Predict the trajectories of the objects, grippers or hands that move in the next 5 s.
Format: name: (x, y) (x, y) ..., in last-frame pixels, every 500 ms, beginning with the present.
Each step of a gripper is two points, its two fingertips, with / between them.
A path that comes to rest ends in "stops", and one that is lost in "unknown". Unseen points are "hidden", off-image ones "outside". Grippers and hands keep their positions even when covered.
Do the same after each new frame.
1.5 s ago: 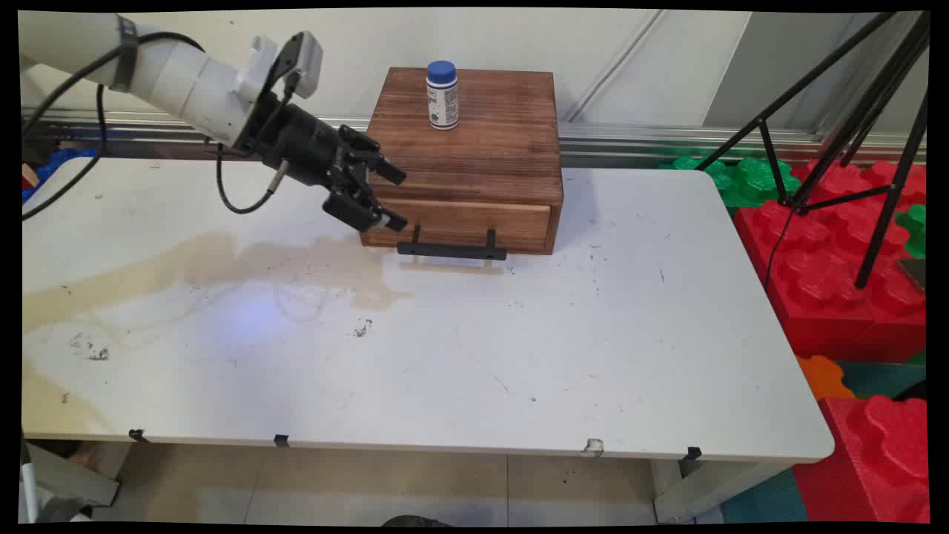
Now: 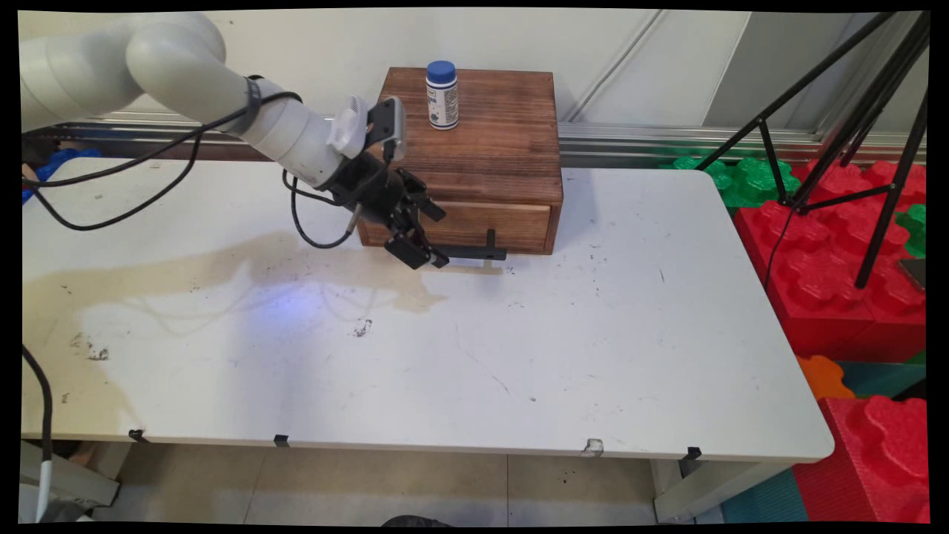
wooden drawer with black handle: (461, 177) (461, 177) (461, 177) (461, 177) (461, 180) (460, 186) (458, 197) (457, 210) (455, 222) (454, 235) (452, 251)
blue rectangular box: hidden hidden hidden hidden hidden hidden (482, 205) (480, 216) (480, 228) (479, 241) (479, 256)
orange snack packet: hidden hidden hidden hidden hidden hidden hidden (421, 196) (420, 206) (418, 217) (417, 230)
black robot gripper: (443, 215)/(446, 261) (446, 226)/(449, 272) (443, 236)/(446, 280) (442, 242)/(443, 287) (441, 248)/(442, 294) (439, 257)/(439, 303) (437, 268)/(433, 317) (437, 284)/(430, 336) (435, 298)/(425, 354) (431, 314)/(418, 374) (430, 335)/(413, 398)

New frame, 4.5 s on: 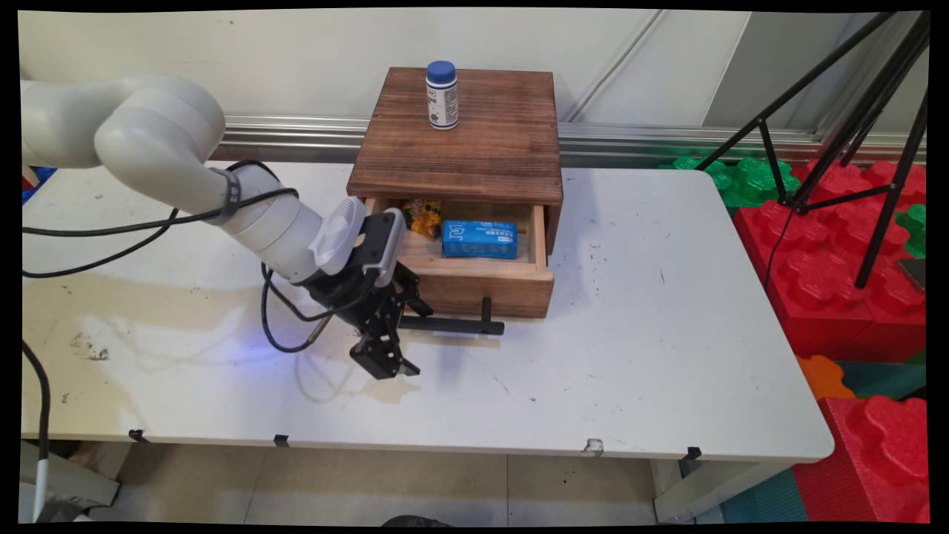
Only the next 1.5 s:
wooden drawer with black handle: (454, 234) (452, 250) (451, 266) (450, 276)
blue rectangular box: (479, 240) (479, 255) (477, 270) (476, 279)
orange snack packet: (418, 217) (417, 229) (415, 242) (413, 250)
black robot gripper: (432, 313)/(418, 372) (430, 334)/(413, 396) (429, 355)/(409, 420) (427, 368)/(406, 436)

